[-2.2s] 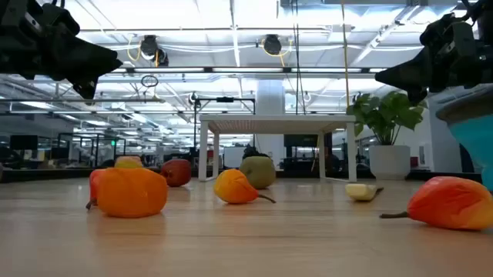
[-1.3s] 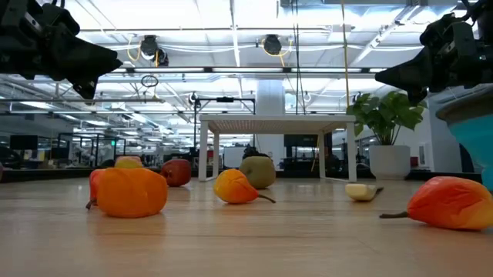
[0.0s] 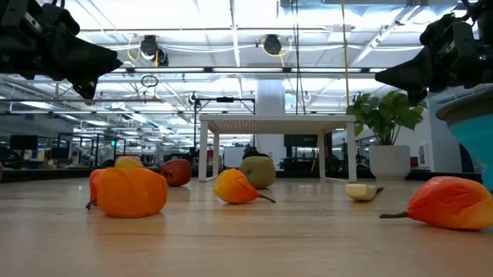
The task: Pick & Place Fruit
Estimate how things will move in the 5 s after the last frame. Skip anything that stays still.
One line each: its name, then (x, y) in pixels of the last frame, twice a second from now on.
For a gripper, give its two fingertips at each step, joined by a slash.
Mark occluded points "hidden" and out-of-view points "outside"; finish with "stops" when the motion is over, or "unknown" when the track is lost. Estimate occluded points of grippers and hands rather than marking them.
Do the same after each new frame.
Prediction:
robot's right gripper: (376, 77)/(376, 77) (376, 77)/(376, 77) (376, 77)/(376, 77) (376, 77)/(376, 77) (376, 76)/(376, 76) (372, 35)/(372, 35) (374, 35)/(374, 35) (435, 34)/(435, 34) (462, 82)/(445, 86) (481, 113)/(430, 122) outside/(452, 150)

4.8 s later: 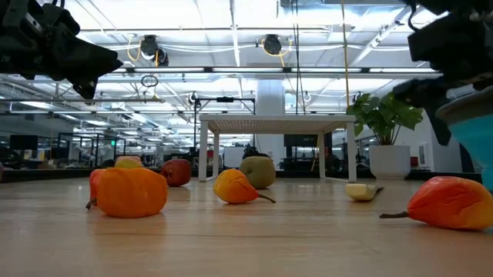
blue colander with grey rim: (478, 132) (476, 132) (481, 123) (454, 42) (325, 27) (270, 19) (265, 16) (261, 12) (263, 12) (264, 12) (261, 15)
robot's left gripper: (123, 63)/(118, 56) (123, 63)/(118, 56) (122, 64)/(118, 56) (122, 42)/(117, 31) (121, 22)/(116, 11) (119, 14)/(115, 4) (144, 2)/outside outside (222, 19)/(235, 8) (225, 28)/(239, 16) (232, 24)/(233, 24)
robot's right gripper: outside/(444, 145) outside/(468, 162) (491, 153)/(491, 153) (426, 59)/(426, 60) (311, 32)/(311, 32) (286, 21)/(286, 21) (286, 18)/(286, 18) (292, 11)/(292, 11) (297, 2)/(297, 2) (297, 2)/(297, 2) (292, 8)/(294, 9)

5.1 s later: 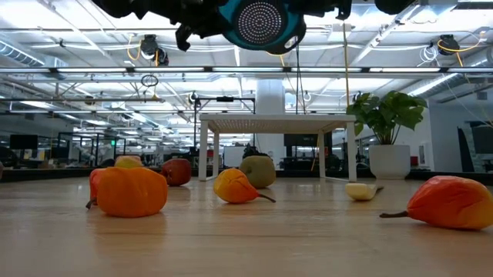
blue colander with grey rim: (260, 16) (253, 28) (246, 41) (238, 36) (237, 39) (242, 46) (249, 54) (243, 61) (233, 69) (233, 77) (233, 85)
robot's left gripper: (232, 29)/(232, 29) (229, 47)/(229, 47) (217, 55)/(217, 55) (209, 51)/(209, 51) (210, 54)/(210, 54) (213, 50)/(213, 50) (220, 58)/(220, 58) (216, 67)/(216, 67) (205, 73)/(205, 73) (203, 84)/(203, 84) (205, 86)/(205, 86)
robot's right gripper: (290, 8)/(294, 9) (291, 12)/(308, 14) outside outside outside outside outside outside stops

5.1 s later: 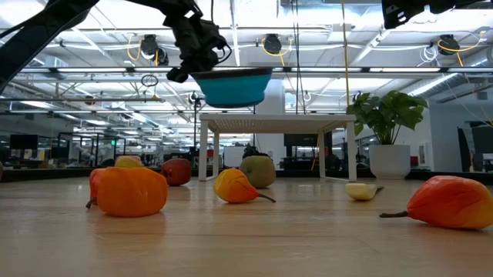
blue colander with grey rim: (233, 87) (235, 94) (239, 96) stops
robot's left gripper: (206, 87)/(206, 87) (208, 97)/(208, 97) (212, 97)/(212, 97) (213, 98)/(214, 96) (212, 98)/(216, 94) (208, 101)/(217, 93) (203, 102)/(215, 91) (182, 101)/(195, 94) (163, 86)/(177, 83) (162, 73)/(178, 71) (149, 98)/(165, 100)
robot's right gripper: outside outside outside outside outside outside outside outside outside outside (382, 2)/(382, 2)

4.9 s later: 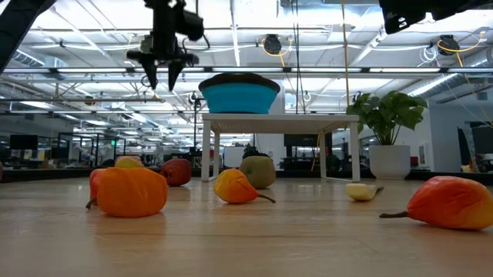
yellow-red mango: (129, 168) (129, 168) (129, 168) (129, 168) (129, 168) (129, 168) (129, 168) (126, 155) (122, 135) (137, 82) (165, 9)
robot's left gripper: (153, 93)/(168, 94) (135, 99)/(152, 100) (121, 122)/(141, 121) (116, 147)/(137, 145) (121, 155)/(146, 151) (113, 159)/(149, 155) (105, 174)/(144, 173) (114, 182)/(138, 181) (106, 154)/(131, 153) (142, 100)/(158, 88) (177, 16)/outside

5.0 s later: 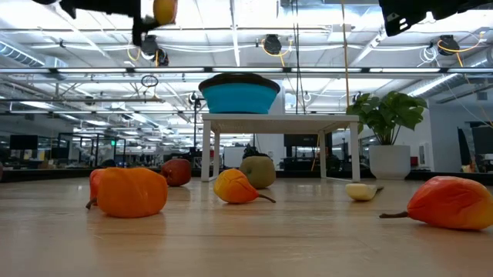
yellow-red mango: (165, 9) hidden hidden hidden hidden (220, 9) (226, 24) (236, 49) (241, 77) (242, 84) hidden
robot's left gripper: (177, 16)/outside outside outside outside outside (216, 8)/outside (240, 32)/(252, 19) (240, 59)/(253, 52) (240, 87)/(253, 83) (240, 92)/(253, 88) (239, 93)/(255, 88)

